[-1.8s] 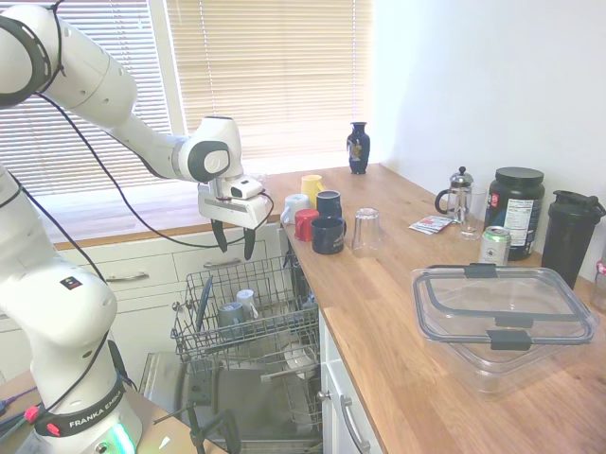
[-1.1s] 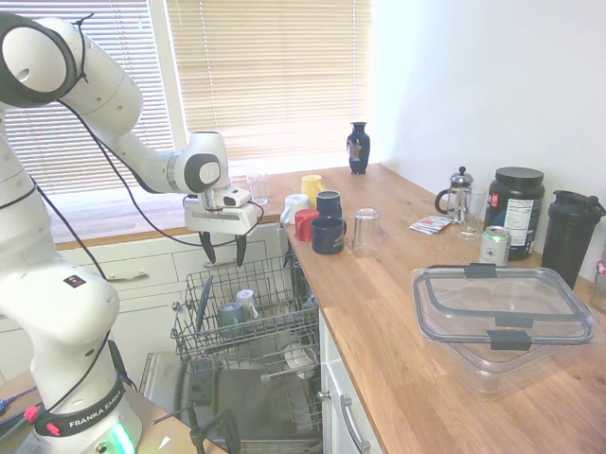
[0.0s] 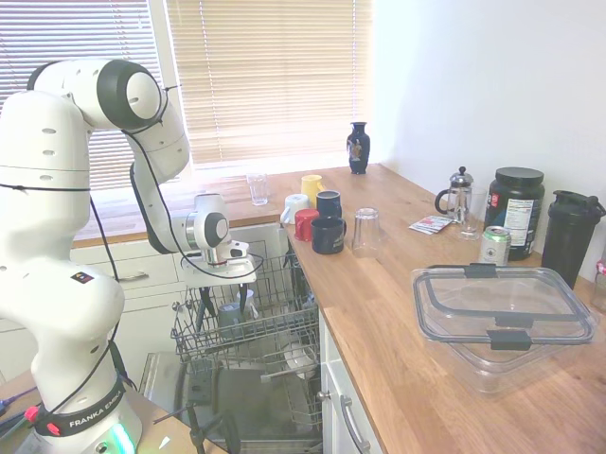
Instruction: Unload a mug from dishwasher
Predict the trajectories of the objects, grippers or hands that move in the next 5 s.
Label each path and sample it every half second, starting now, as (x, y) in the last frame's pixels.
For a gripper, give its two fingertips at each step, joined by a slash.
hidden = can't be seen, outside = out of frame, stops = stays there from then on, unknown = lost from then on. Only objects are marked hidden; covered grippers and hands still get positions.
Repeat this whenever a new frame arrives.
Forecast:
gray mug: (231, 320) (231, 320) (231, 320) (231, 320) (231, 320) (231, 320) (233, 320) (235, 319) (236, 314) (238, 303) (242, 283)
gripper: (242, 310)/(215, 313) (238, 315)/(210, 319) (243, 325)/(216, 330) (245, 332)/(218, 337) (244, 333)/(218, 339) (242, 333)/(220, 338) (238, 333)/(225, 336) (239, 331)/(227, 334) (239, 326)/(237, 326) (244, 313)/(242, 314) (245, 295)/(242, 295)

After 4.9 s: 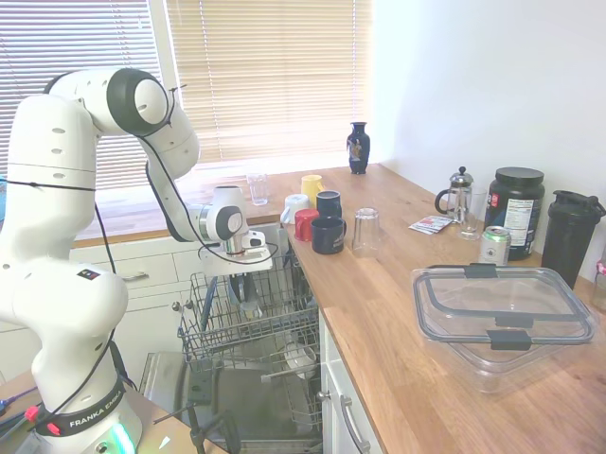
gray mug: (242, 288) (241, 263) (241, 241) (248, 230) (264, 234) (281, 251) (293, 262) (302, 249) (318, 256) (336, 263) (341, 263)
gripper: (245, 298)/(243, 298) (238, 276)/(236, 276) (239, 250)/(236, 250) (245, 236)/(243, 236) (254, 243)/(252, 242) (271, 264)/(269, 263) (283, 275)/(281, 273) (293, 255)/(290, 254) (307, 266)/(305, 265) (325, 277)/(323, 275) (333, 277)/(331, 276)

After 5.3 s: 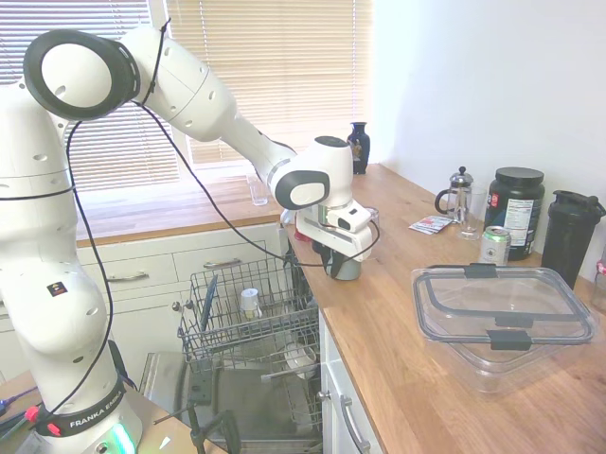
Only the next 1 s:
gripper: (333, 274)/(330, 272) (332, 273)/(329, 272) (339, 269)/(324, 261)

